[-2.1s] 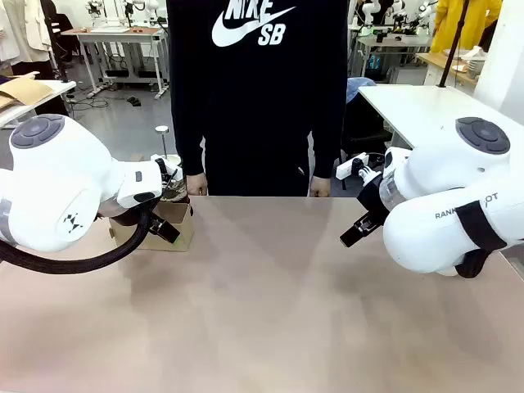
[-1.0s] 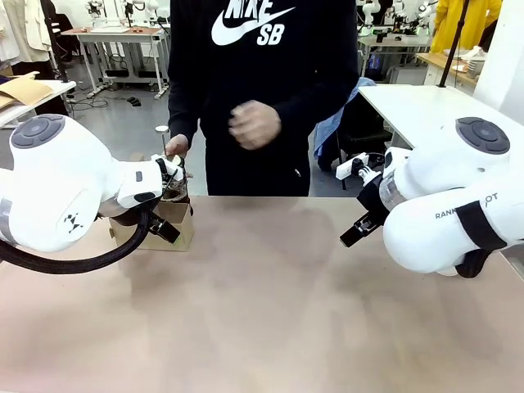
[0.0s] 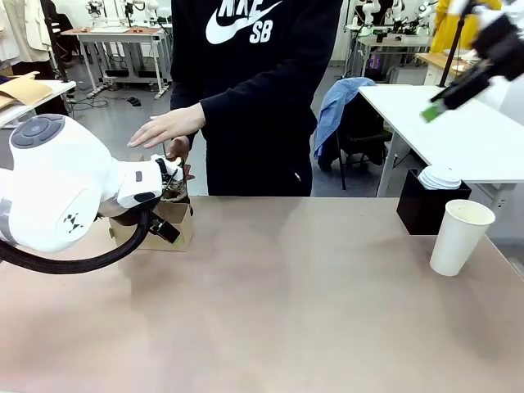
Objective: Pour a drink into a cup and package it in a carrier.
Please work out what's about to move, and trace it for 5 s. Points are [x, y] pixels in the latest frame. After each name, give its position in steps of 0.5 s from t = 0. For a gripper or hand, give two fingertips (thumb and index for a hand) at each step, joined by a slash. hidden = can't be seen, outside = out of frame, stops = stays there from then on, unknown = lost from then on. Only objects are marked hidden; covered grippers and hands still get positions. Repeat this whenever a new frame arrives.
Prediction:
glass French press: [171, 181] [171, 181] [171, 181] [172, 181] [175, 180] [177, 179] [177, 156] [174, 99] [176, 88] [200, 96] [222, 101]
hand on the left: [169, 156]/[181, 163] [169, 156]/[182, 163] [170, 156]/[182, 163] [171, 156]/[182, 163] [171, 155]/[182, 163] [172, 154]/[182, 162] [170, 130]/[175, 140] [162, 71]/[159, 86] [165, 60]/[160, 76] [190, 65]/[185, 80] [214, 65]/[208, 82]
hand on the right: [151, 119]/[129, 144] [151, 126]/[132, 153] [153, 130]/[138, 155] [155, 132]/[143, 155] [157, 131]/[146, 154] [159, 129]/[149, 154] [163, 108]/[153, 125] [170, 57]/[159, 54] [176, 47]/[164, 39] [201, 57]/[188, 49] [227, 62]/[214, 55]
robot's right gripper: [438, 106]/[430, 117] [513, 141]/outside [513, 138]/outside [522, 163]/outside [516, 187]/outside [501, 197]/[510, 221] [497, 200]/[505, 223] [482, 208]/[490, 231] [476, 217]/[486, 240] [469, 219]/[480, 242] [460, 221]/[473, 244]

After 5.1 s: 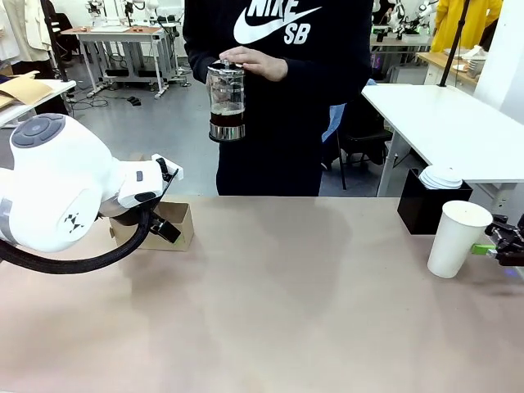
glass French press: [227, 102] [227, 103] [228, 104] [230, 106] [231, 106] [231, 107] [234, 108] [238, 109] [248, 110] [263, 111] [278, 111]
white paper cup: [458, 238] [455, 239] [453, 239] [452, 239] [452, 240] [443, 233] [396, 200] [350, 167] [329, 156] [324, 159] [319, 162]
hand on the left: [219, 65]/[212, 83] [219, 64]/[212, 84] [222, 64]/[214, 85] [224, 65]/[216, 86] [225, 66]/[217, 87] [225, 67]/[217, 87] [228, 68]/[221, 88] [231, 70]/[224, 90] [243, 71]/[237, 90] [262, 73]/[257, 90] [281, 75]/[276, 90]
hand on the right: [232, 62]/[219, 56] [232, 63]/[220, 58] [234, 65]/[222, 59] [236, 66]/[225, 61] [237, 66]/[225, 62] [239, 67]/[226, 63] [245, 68]/[231, 65] [252, 69]/[236, 67] [263, 72]/[254, 72] [278, 75]/[280, 78] [293, 79]/[306, 84]
robot's right gripper: [460, 223]/[473, 246] [449, 229]/[465, 252] [439, 229]/[456, 252] [431, 231]/[446, 253] [431, 234]/[444, 253] [431, 229]/[444, 248] [420, 181]/[428, 198] [348, 154]/[342, 165] [311, 154]/[302, 164] [310, 159]/[301, 169] [310, 159]/[301, 168]

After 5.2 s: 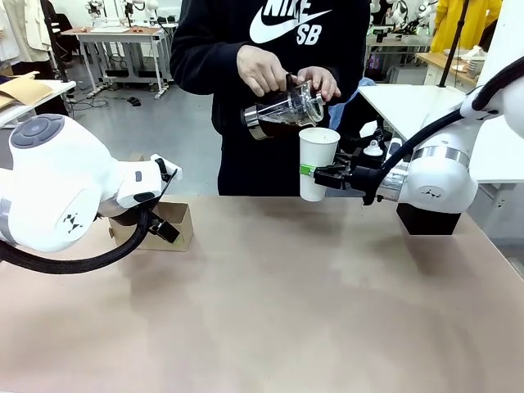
glass French press: [284, 111] [285, 110] [288, 108] [289, 109] [274, 121] [227, 145] [165, 176] [159, 180] stops
hand on the left: [288, 75]/[283, 90] [299, 75]/[295, 88] [305, 73]/[301, 87] [307, 72]/[298, 87] [275, 81]/[266, 96] [218, 107]/[210, 123] [166, 147]/[169, 158] [160, 151]/[165, 160] [181, 175]/[179, 182] [201, 194]/[195, 200] [220, 192]/[214, 199]
hand on the right: [299, 80]/[316, 87] [307, 82]/[326, 96] [311, 84]/[329, 100] [309, 83]/[328, 97] [283, 85]/[286, 90] [234, 105]/[219, 109] [169, 140]/[156, 148] [165, 142]/[151, 151] outside outside outside

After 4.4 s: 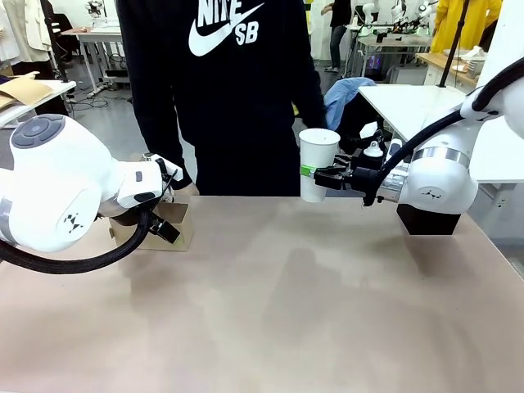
white plastic lid: hidden hidden hidden [339, 93] [328, 117] [320, 134] stops
hand on the left: [197, 194]/[191, 201] [217, 192]/[210, 199] [236, 190]/[230, 198] [271, 169]/[280, 189] [295, 155]/[303, 189] [302, 152]/[305, 189] [304, 151]/[305, 188] [259, 166]/[257, 192] [214, 180]/[209, 195] [174, 187]/[170, 192] [155, 159]/[164, 168]
hand on the right: outside outside [452, 168]/[470, 174] [381, 103]/[396, 112] [313, 110]/[323, 117] [302, 128]/[311, 140] [300, 129]/[309, 146] [299, 143]/[306, 156] [298, 156]/[303, 166] [297, 166]/[301, 174] outside

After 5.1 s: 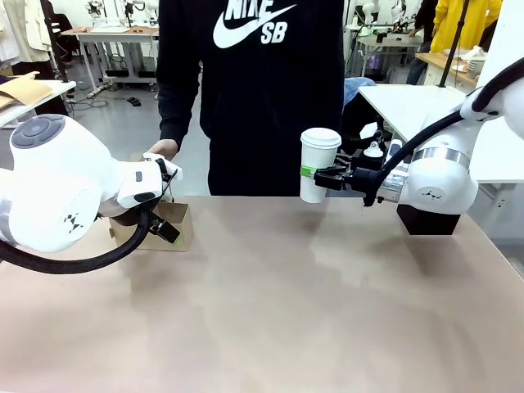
glass French press: [159, 180] [162, 178] [179, 174] [238, 153] [290, 125] hidden [391, 85] [409, 80] [415, 71] [427, 68] [445, 80]
white paper cup: [318, 165] [318, 165] [318, 165] [321, 152] [335, 108] [360, 61] [368, 52] stops
white plastic lid: [321, 138] [321, 138] [321, 138] [324, 123] [339, 71] [369, 12] [379, 0] stops
hand on the left: [151, 154]/[163, 163] [161, 151]/[172, 162] [169, 138]/[179, 147] [224, 128]/[224, 140] [275, 104]/[275, 116] [326, 77]/[328, 89] outside [399, 72]/[400, 82] outside outside outside
hand on the right: outside [325, 192]/[329, 196] outside [294, 166]/[297, 174] outside outside outside outside outside outside outside
robot's left gripper: [181, 244]/[154, 226] [181, 244]/[154, 226] [181, 244]/[154, 226] [181, 244]/[154, 226] [182, 244]/[155, 226] [182, 244]/[155, 226] [182, 244]/[155, 226] [182, 244]/[155, 226] [182, 244]/[155, 226] [182, 241]/[154, 223] [151, 192]/[116, 178]
robot's right gripper: [310, 160]/[301, 170] [310, 160]/[301, 170] [310, 160]/[301, 170] [312, 152]/[302, 162] [322, 103]/[314, 113] [344, 55]/[338, 63] [352, 48]/[347, 56] stops

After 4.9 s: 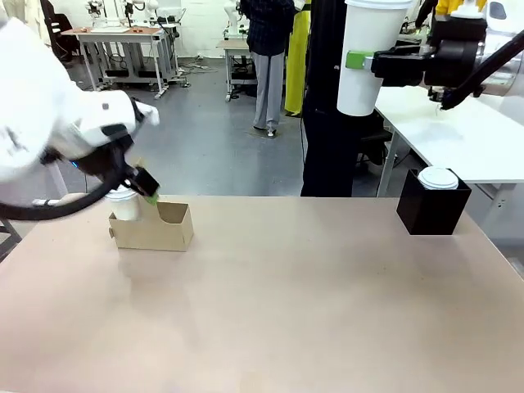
glass French press: [443, 77] [454, 92] stops
brown cardboard cup carrier: [151, 218] [151, 218] [151, 218] [151, 218] [151, 218] [151, 218] [151, 218] [151, 219] [163, 205] [190, 212] [234, 245]
white lidded paper cup: [127, 207] [127, 207] [127, 207] [127, 207] [127, 207] [127, 207] [127, 207] [126, 206] [136, 191] [162, 199] [206, 231]
hand on the left: outside [443, 83]/[445, 93] [443, 86]/[444, 96] [427, 99]/[426, 109] [400, 119]/[396, 127] [373, 138]/[367, 146] stops
robot's left gripper: [161, 205]/[128, 189] [134, 157]/[95, 149] [164, 163]/[125, 159] [168, 169]/[129, 165] [163, 174]/[133, 171] [156, 175]/[138, 173] [149, 176]/[145, 175] [147, 175]/[147, 175] [149, 168]/[149, 168] [182, 151]/[181, 151] [240, 200]/[239, 200]

